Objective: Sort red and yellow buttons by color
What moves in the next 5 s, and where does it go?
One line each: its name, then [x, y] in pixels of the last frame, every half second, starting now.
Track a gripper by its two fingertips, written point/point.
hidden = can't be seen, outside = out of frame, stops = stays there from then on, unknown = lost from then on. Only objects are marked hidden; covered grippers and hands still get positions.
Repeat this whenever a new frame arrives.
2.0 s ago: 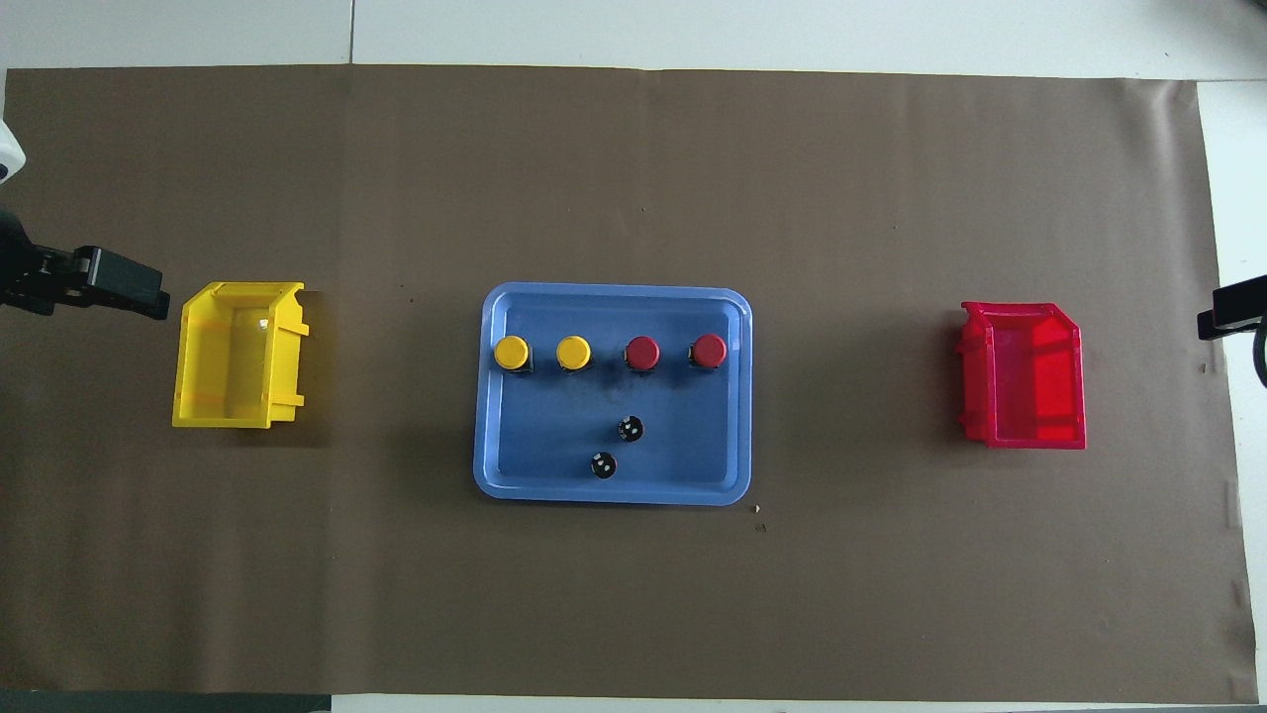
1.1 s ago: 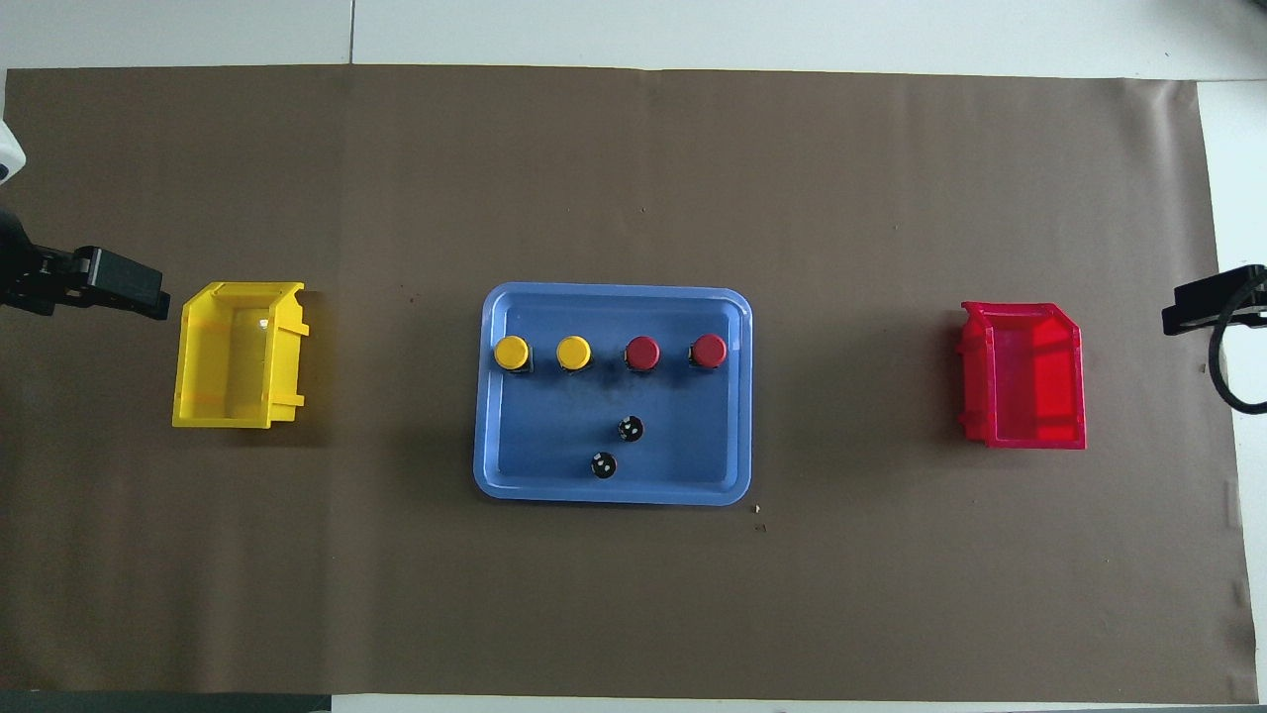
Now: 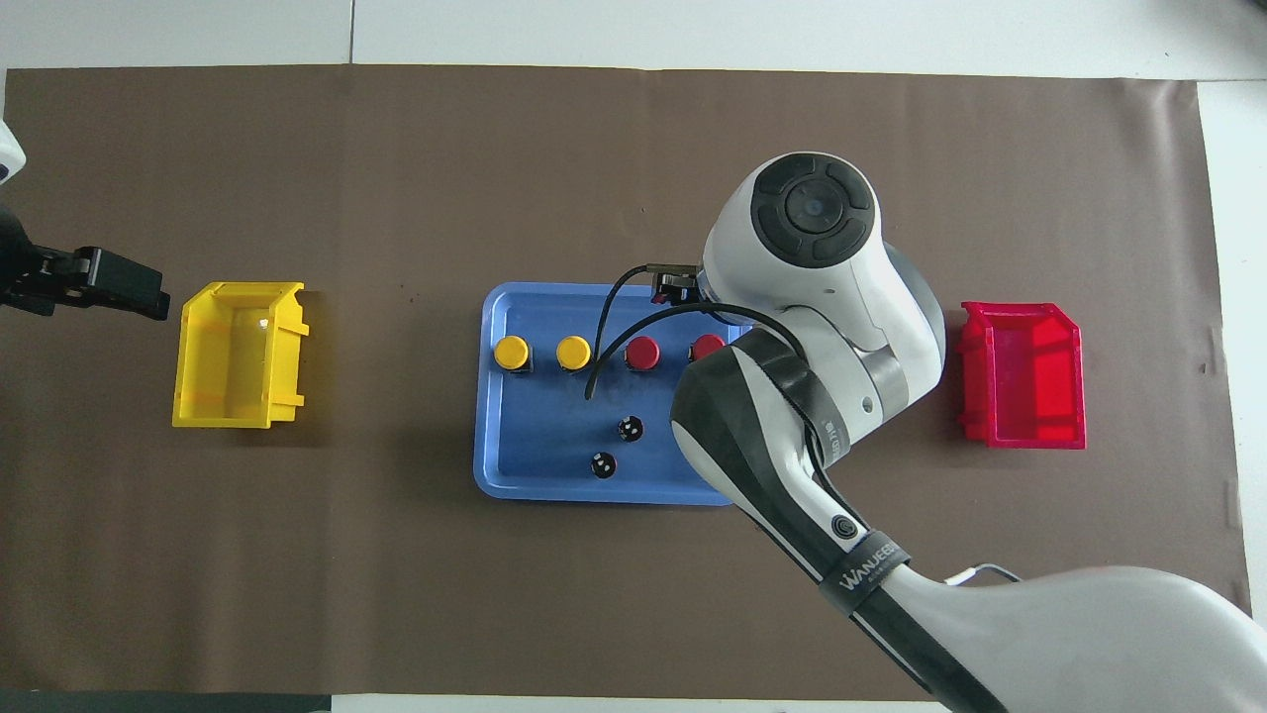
red button: [707, 353] [707, 353] [707, 353] hidden hidden hidden [1020, 340] [1048, 379] [1042, 394] [1029, 400] [1023, 404]
yellow button: [513, 355] [513, 355] [513, 355] [513, 355] [513, 355] [513, 355] [513, 355] [513, 355] [513, 355] [513, 355] [480, 350]
robot's left gripper: [156, 305]/[47, 302] [156, 305]/[48, 302] [156, 305]/[47, 302] [155, 305]/[47, 302] [146, 308]/[39, 307] [153, 304]/[46, 305] [390, 303]/[300, 319] [509, 327]/[449, 339] [535, 351]/[477, 363] [535, 350]/[480, 362] [518, 342]/[486, 352]
robot's right gripper: [756, 307]/[682, 298] [748, 330]/[685, 326] [745, 333]/[687, 329] [735, 347]/[680, 346] [727, 349]/[693, 348] [842, 291]/[804, 289] [1097, 339]/[1057, 342] [1097, 377]/[1060, 380] [1076, 388]/[1041, 391] [1060, 394]/[1026, 397] [1049, 399]/[1017, 403]

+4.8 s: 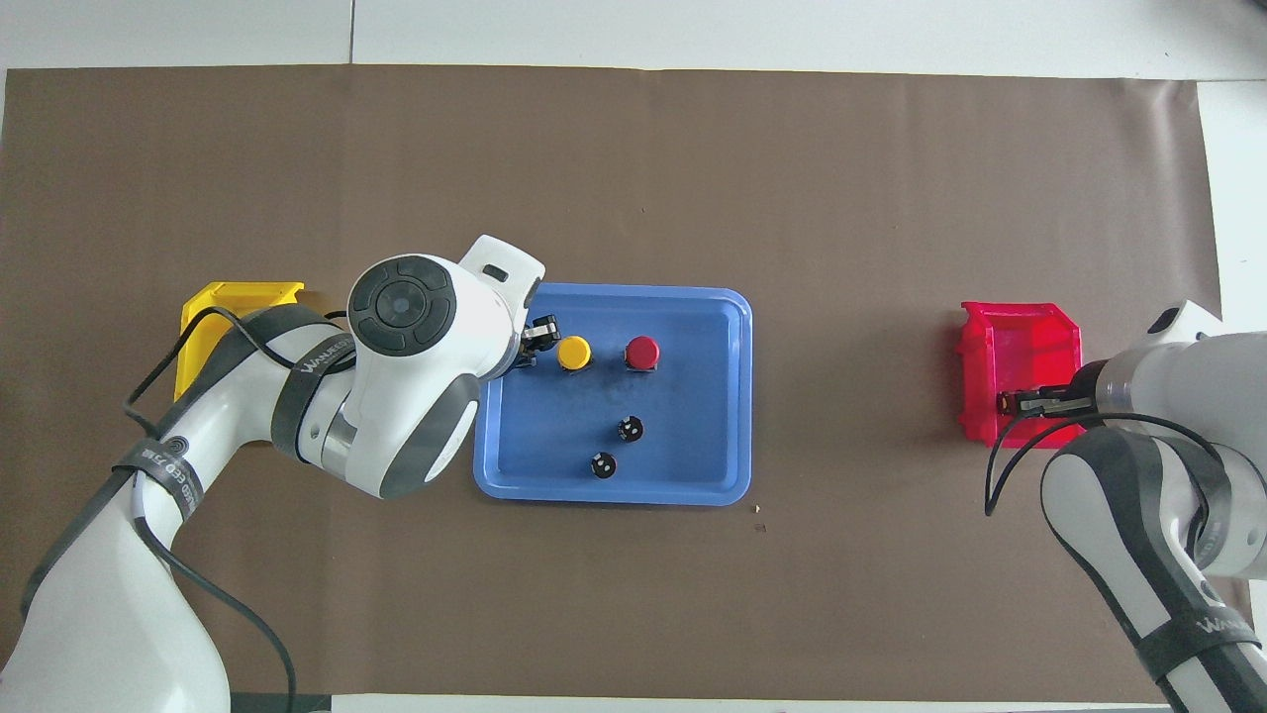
red button: [641, 355] [641, 355] [641, 355] [641, 355] hidden hidden hidden hidden [655, 331] [941, 285] [1063, 294]
yellow button: [513, 355] [416, 342] [241, 329] [205, 352] [227, 372] [233, 378] [234, 378] [234, 378] [234, 378] hidden [234, 378]
robot's left gripper: [525, 347]/[494, 356] [440, 338]/[405, 342] [238, 321]/[201, 321] [201, 350]/[166, 351] [232, 374]/[200, 374] [246, 375]/[190, 375] [184, 330]/[95, 329] [113, 322]/[3, 313] [231, 301]/[133, 296] [542, 318]/[464, 331] [608, 347]/[536, 359]
robot's right gripper: [1050, 398]/[1017, 401] [1053, 399]/[1014, 403] [1101, 346]/[1042, 354] [811, 283]/[745, 280] [667, 314]/[610, 310] [669, 323]/[615, 320] [672, 337]/[619, 335] [665, 341]/[621, 339] [678, 321]/[647, 318] [978, 259]/[939, 259] [1094, 273]/[1059, 274]

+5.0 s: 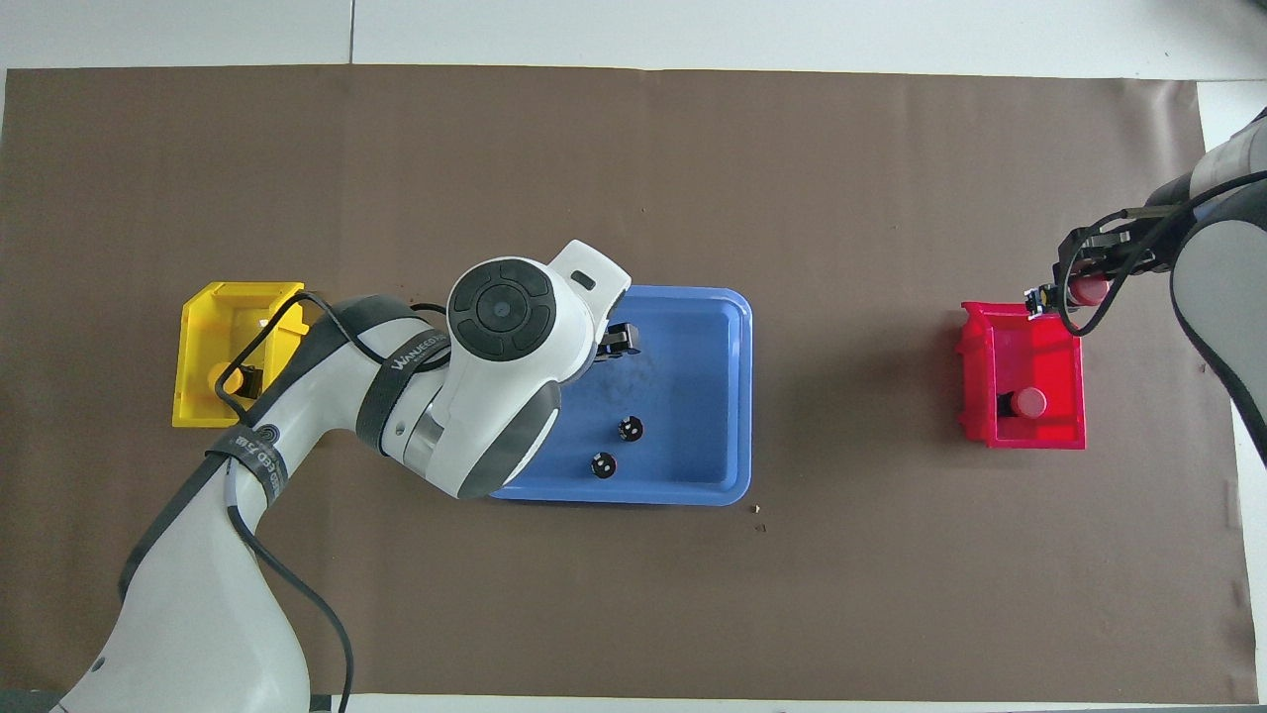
red button: [1069, 295] [1054, 318] [1040, 330] [1030, 343] stops
yellow button: hidden hidden [509, 335] [334, 306] [182, 289] [221, 315] [234, 317] stops
robot's left gripper: [609, 347]/[537, 359] [599, 345]/[545, 357] [563, 334]/[531, 343] [335, 288]/[297, 292] [188, 278]/[151, 279] [225, 307]/[192, 308] [248, 316]/[216, 316] [243, 315]/[211, 316] [246, 315]/[210, 317] [259, 312]/[211, 313] [235, 288]/[172, 290]
robot's right gripper: [1091, 274]/[1055, 276] [1083, 302]/[1049, 306] [1067, 304]/[1034, 308] [1051, 325]/[1021, 328] [1051, 330]/[1020, 333] [1106, 316]/[1051, 322] [1236, 304]/[1129, 315] outside/[1193, 314] outside/[1202, 331] outside/[1231, 332] outside/[1204, 343]

